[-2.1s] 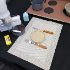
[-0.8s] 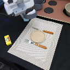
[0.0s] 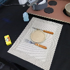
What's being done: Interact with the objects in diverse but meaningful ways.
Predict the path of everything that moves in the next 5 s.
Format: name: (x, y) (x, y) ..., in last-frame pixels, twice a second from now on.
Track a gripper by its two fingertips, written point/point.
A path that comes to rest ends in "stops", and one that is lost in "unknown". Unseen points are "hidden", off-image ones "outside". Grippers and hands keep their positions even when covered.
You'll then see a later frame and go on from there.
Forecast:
gray frying pan: (40, 4) (43, 4) (45, 3) (46, 4) (49, 5) (51, 7) (51, 9) (50, 9) (50, 9) (49, 7) (50, 7)
brown sausage: (39, 4) (43, 3) (45, 3) (48, 3) (51, 4) (53, 6) (54, 8) (53, 8) (52, 7) (52, 6) hidden
white toy fish: (42, 2) (45, 2) (47, 2) (49, 2) (51, 3) (54, 4) (54, 5) (53, 6) (53, 6) hidden hidden
gripper: (34, 7)/(35, 7) (38, 7)/(38, 7) (41, 7)/(41, 7) (43, 7)/(43, 7) (45, 8)/(45, 8) (48, 10)/(48, 10) (49, 11)/(49, 11) (47, 12)/(48, 12) (48, 12)/(48, 11) (48, 9)/(48, 9) (49, 11)/(51, 7)

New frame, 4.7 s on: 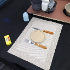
gray frying pan: (49, 7) (51, 7) (51, 7) (51, 7) (51, 7) (50, 8) (50, 8) stops
brown sausage: (52, 6) hidden hidden hidden hidden hidden hidden hidden (49, 8) stops
gripper: (48, 10)/(49, 8) (49, 11)/(52, 6) (49, 12)/(52, 7) (48, 14)/(52, 9) (47, 15)/(50, 10) (47, 15)/(49, 10) (48, 15)/(49, 10) (50, 10)/(51, 5) (53, 1)/outside outside (46, 1)/outside

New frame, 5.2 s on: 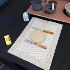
gripper: (44, 2)/outside (39, 6)/(42, 1) (35, 9)/(38, 5) (33, 9)/(36, 5) (31, 11)/(34, 7) (32, 13)/(32, 8) (30, 15)/(30, 10) (26, 18)/(26, 12) (23, 18)/(24, 13) (24, 18)/(24, 13) (24, 18)/(24, 13)

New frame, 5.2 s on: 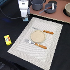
light blue milk carton: (25, 17) (25, 16) (26, 16) (30, 14) (36, 12) (38, 11) (41, 10) (45, 11) (46, 15) (43, 21) (42, 21)
gripper: (24, 18)/(24, 13) (25, 18)/(25, 13) (25, 17)/(25, 14) (30, 14)/(30, 11) (35, 12)/(35, 9) (37, 12)/(37, 9) (40, 10)/(39, 7) (45, 10)/(44, 7) (47, 17)/(46, 13) (43, 22)/(42, 18) (40, 23)/(40, 19)

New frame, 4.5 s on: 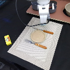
light blue milk carton: (43, 21) (42, 21) (41, 22) stops
gripper: (43, 22)/(42, 18) (40, 23)/(40, 19) (44, 18)/(43, 12) (44, 9)/(42, 4) (39, 11)/(38, 6) (33, 16)/(34, 10) (28, 24)/(30, 17) (21, 30)/(24, 23) (14, 33)/(19, 26) (6, 35)/(15, 29) (2, 38)/(12, 33)

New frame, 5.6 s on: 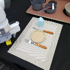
yellow box: (8, 40) (8, 40) (8, 40) (8, 40) (13, 38) (17, 36) (21, 39) (24, 42) (26, 46) (29, 49) (32, 52)
gripper: (3, 41)/(13, 36) (3, 42)/(13, 38) (5, 41)/(11, 39) (6, 41)/(10, 39) (10, 38)/(15, 37) (14, 35)/(20, 34) (19, 39)/(24, 38) (21, 42)/(26, 41) (23, 45)/(28, 44) (27, 48)/(31, 47) (29, 51)/(34, 50)

